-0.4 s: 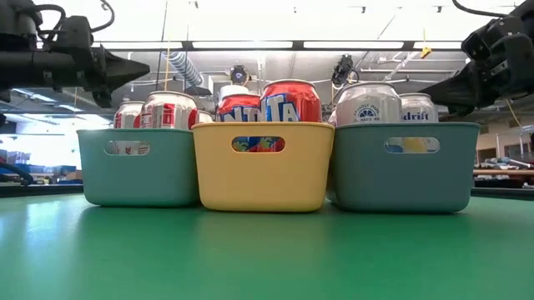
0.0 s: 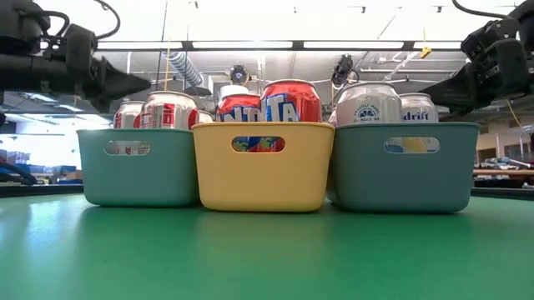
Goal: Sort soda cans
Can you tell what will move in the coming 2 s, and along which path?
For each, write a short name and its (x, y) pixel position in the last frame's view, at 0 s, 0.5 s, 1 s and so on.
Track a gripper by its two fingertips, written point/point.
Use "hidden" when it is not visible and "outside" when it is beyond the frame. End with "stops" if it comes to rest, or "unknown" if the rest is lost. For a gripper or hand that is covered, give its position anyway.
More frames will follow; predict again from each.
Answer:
robot's left gripper: (149, 82)/(149, 82) (148, 94)/(148, 94) (148, 93)/(148, 92) (149, 88)/(149, 88) (149, 88)/(149, 87)

